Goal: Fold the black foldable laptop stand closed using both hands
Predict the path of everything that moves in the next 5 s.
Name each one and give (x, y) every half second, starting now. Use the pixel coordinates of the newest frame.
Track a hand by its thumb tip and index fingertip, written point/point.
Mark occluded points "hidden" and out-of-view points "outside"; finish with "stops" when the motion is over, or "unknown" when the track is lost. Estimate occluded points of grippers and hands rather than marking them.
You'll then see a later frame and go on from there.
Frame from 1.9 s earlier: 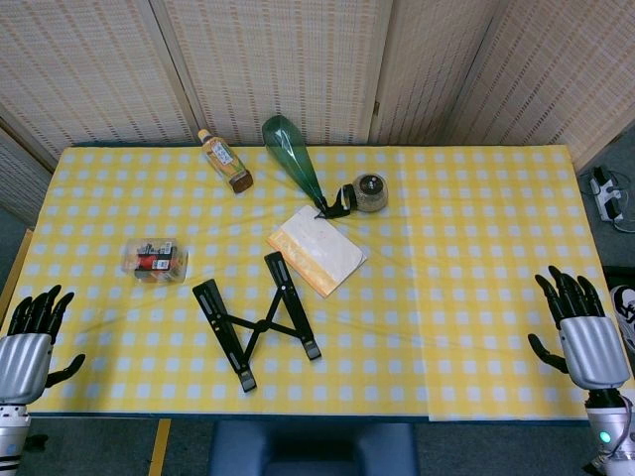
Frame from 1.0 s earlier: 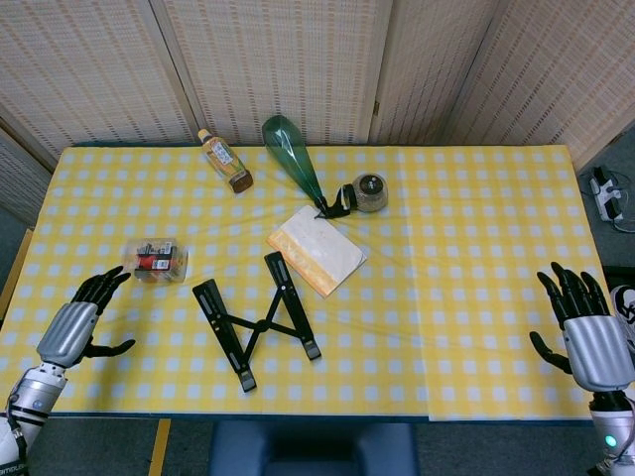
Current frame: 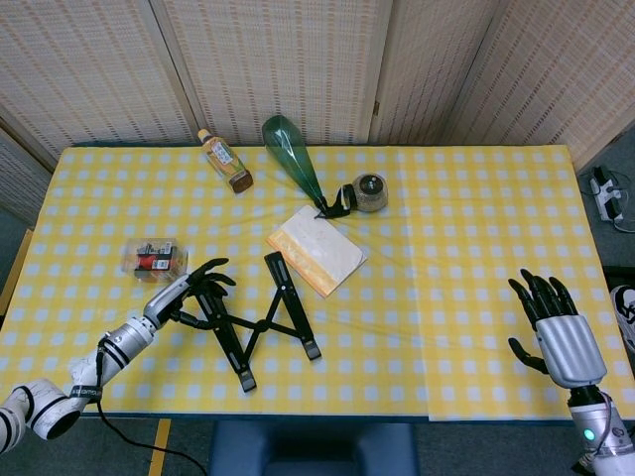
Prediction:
black foldable laptop stand: (258, 318) (262, 322) (260, 326) (259, 329) (258, 332) (258, 335) stops
left robot hand: (213, 325)/(227, 261) (226, 339)/(246, 282) (221, 371)/(249, 315) (218, 393)/(251, 339) (216, 400)/(251, 345) (215, 393)/(247, 340) (213, 388)/(244, 333) (210, 381)/(238, 326) (206, 376)/(235, 311) (212, 394)/(241, 316) (225, 383)/(252, 306)
right robot hand: (510, 339)/(510, 281) (471, 351)/(462, 292) (411, 351)/(397, 291) (360, 350)/(340, 291) (323, 350)/(298, 301) (310, 361)/(287, 323) (308, 364)/(290, 334) (308, 366)/(292, 341) (311, 368)/(294, 341) stops

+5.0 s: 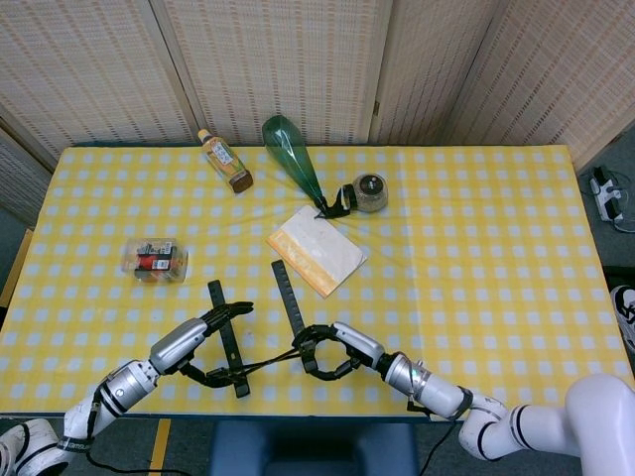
black foldable laptop stand: (262, 337) (272, 344) (282, 344) stops
left robot hand: (225, 383)/(252, 306) (218, 363)/(245, 294) (225, 351)/(246, 298) (220, 358)/(241, 315) (216, 366)/(235, 334) (221, 362)/(235, 341) (227, 361)/(237, 345) (229, 361)/(236, 349) (228, 361)/(234, 352) (227, 362)/(243, 320) (212, 352)/(229, 298)
right robot hand: (312, 372)/(295, 346) (316, 386)/(299, 357) (318, 397)/(298, 366) (317, 406)/(294, 374) (314, 407)/(290, 375) (312, 403)/(289, 373) (312, 403)/(289, 373) (312, 403)/(289, 373) (314, 403)/(291, 372) (313, 412)/(284, 358) (287, 408)/(262, 345)

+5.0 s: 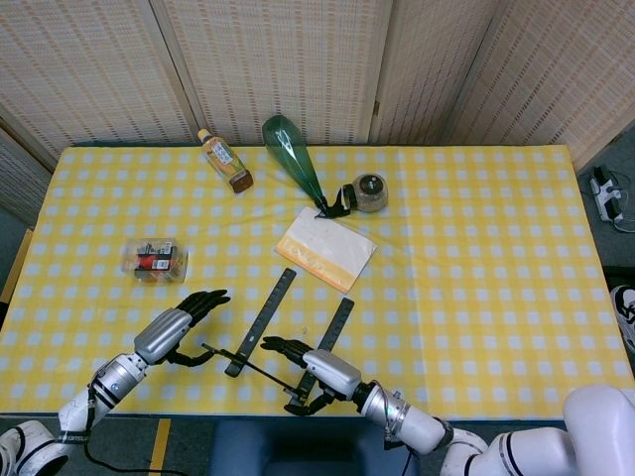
black foldable laptop stand: (283, 349) (284, 342) (287, 339) (289, 337) (289, 337) (289, 337) (289, 337) (295, 343) (297, 345) stops
left robot hand: (212, 352)/(229, 298) (206, 346)/(221, 292) (200, 333)/(215, 277) (203, 320)/(222, 267) (222, 311)/(250, 263) (233, 309)/(264, 262) (234, 329)/(267, 283) (244, 348)/(274, 297) (246, 352)/(275, 301) (249, 358)/(281, 307) (251, 349)/(284, 299)
right robot hand: (287, 408)/(262, 345) (291, 382)/(271, 317) (332, 359)/(324, 294) (359, 350)/(350, 289) (352, 361)/(332, 330) (331, 371)/(314, 352) (337, 362)/(319, 342) (351, 348)/(332, 328) (352, 340)/(334, 318) (343, 332)/(326, 311) (336, 333)/(317, 313)

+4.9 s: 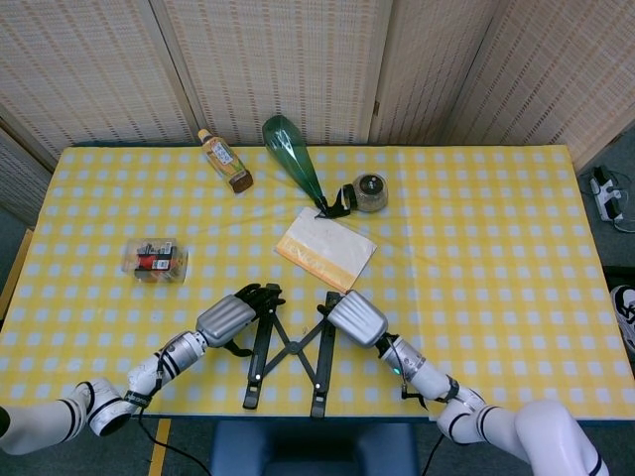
left robot hand: (251, 353)/(285, 301) (249, 333)/(284, 288) (249, 320)/(285, 278) (255, 321)/(289, 277) (260, 325)/(292, 278) (267, 331)/(298, 282) (270, 331)/(300, 280) (259, 323)/(283, 268) (245, 317)/(265, 259) (240, 317)/(259, 259) (237, 316)/(254, 257)
right robot hand: (336, 329)/(317, 308) (333, 350)/(317, 331) (331, 364)/(316, 347) (329, 368)/(314, 353) (323, 369)/(309, 354) (313, 368)/(298, 352) (306, 364)/(286, 347) (304, 367)/(273, 350) (303, 371)/(265, 356) (302, 369)/(265, 355) (301, 366)/(270, 353)

